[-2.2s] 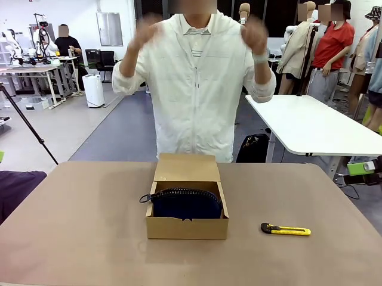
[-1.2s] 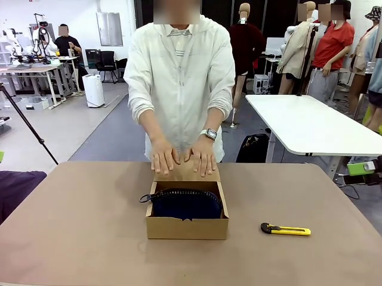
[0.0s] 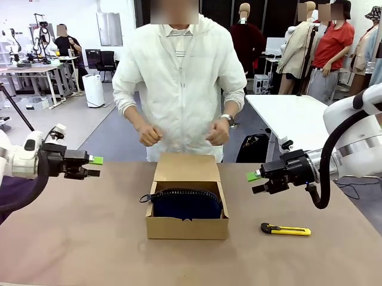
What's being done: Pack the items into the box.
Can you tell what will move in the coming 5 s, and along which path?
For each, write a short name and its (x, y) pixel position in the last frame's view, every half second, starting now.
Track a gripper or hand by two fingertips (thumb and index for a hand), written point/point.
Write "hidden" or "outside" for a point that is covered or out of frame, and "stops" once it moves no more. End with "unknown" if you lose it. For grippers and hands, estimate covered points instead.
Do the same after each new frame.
brown cardboard box with hinged lid: (187, 197) (187, 197) (187, 197) (187, 197) (187, 197) (187, 197) (187, 196) (187, 189) stops
hand on the left: (161, 136)/(158, 139) (156, 151)/(153, 153) (156, 158)/(153, 160) (158, 159)/(154, 162) stops
hand on the right: (207, 138)/(211, 140) (224, 150)/(227, 155) (230, 159)/(233, 163) stops
robot's left gripper: (102, 162)/(99, 173) (119, 151)/(115, 164) (150, 150)/(148, 164) (163, 156)/(163, 170) (166, 155)/(166, 170) (169, 159)/(169, 169) (169, 156)/(170, 165) (170, 145)/(171, 153) (169, 147)/(170, 154) (170, 147)/(172, 154) (167, 157)/(169, 157)
robot's right gripper: (253, 192)/(248, 179) (242, 183)/(235, 168) (231, 180)/(220, 165) (222, 182)/(216, 164) (217, 174)/(213, 155) (211, 171)/(209, 159) (209, 169)/(208, 157) (210, 161)/(210, 151) (211, 163)/(211, 153) (209, 163)/(209, 154) (206, 159)/(209, 154)

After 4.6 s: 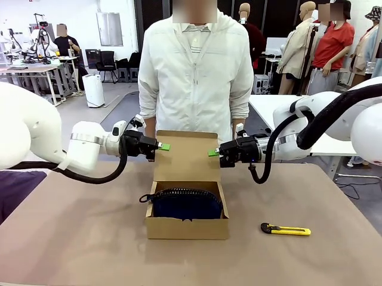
brown cardboard box with hinged lid: (187, 187) (187, 186) (187, 198) (187, 204) (187, 209) stops
robot's left gripper: (170, 148)/(172, 154) (167, 160)/(169, 159) (169, 176)/(173, 168) (164, 188)/(171, 172) (144, 192)/(150, 174) (135, 155)/(134, 139) (171, 175)/(173, 157) (175, 199)/(181, 181) (174, 196)/(179, 179) (153, 163)/(159, 152) (98, 158)/(109, 167)
robot's right gripper: (209, 163)/(209, 154) (206, 160)/(209, 156) (206, 174)/(210, 177) (211, 179)/(216, 186) (229, 183)/(233, 192) (229, 163)/(229, 170) (204, 177)/(204, 188) (206, 191)/(205, 205) (207, 190)/(206, 204) (221, 175)/(222, 173) (268, 164)/(270, 143)

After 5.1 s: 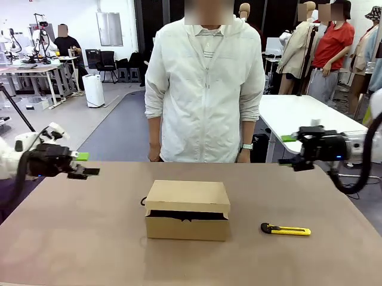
hand on the left: (160, 160)/(156, 163) (158, 177)/(144, 184) (158, 192)/(142, 201) (161, 205)/(153, 213) (160, 212)/(156, 218) (161, 209)/(159, 214) (162, 212)/(158, 219) (159, 208)/(154, 217) (157, 204)/(150, 216) (156, 205)/(151, 217) (156, 206)/(154, 216)
hand on the right: (237, 164)/(241, 170) (222, 176)/(229, 187) (214, 189)/(220, 202) (213, 205)/(217, 213) (213, 211)/(215, 218) (213, 210)/(215, 217) (212, 213)/(214, 219) (216, 211)/(221, 222) (219, 209)/(229, 226) (220, 210)/(226, 225) (219, 209)/(221, 217)
robot's left gripper: (89, 158)/(100, 171) (81, 163)/(90, 179) stops
robot's right gripper: (278, 163)/(281, 140) (293, 164)/(296, 141) stops

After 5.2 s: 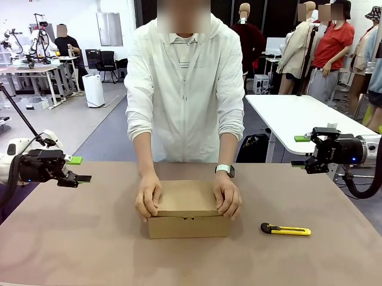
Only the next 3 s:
hand on the left: (156, 206)/(156, 214) (156, 202)/(152, 213) (157, 198)/(149, 211) (159, 150)/(158, 157) (151, 165)/(147, 171) stops
hand on the right: (218, 207)/(220, 213) (223, 204)/(227, 216) (228, 200)/(235, 220) (229, 160)/(230, 167) (225, 169)/(227, 175) (216, 170)/(219, 176) (220, 169)/(223, 175)

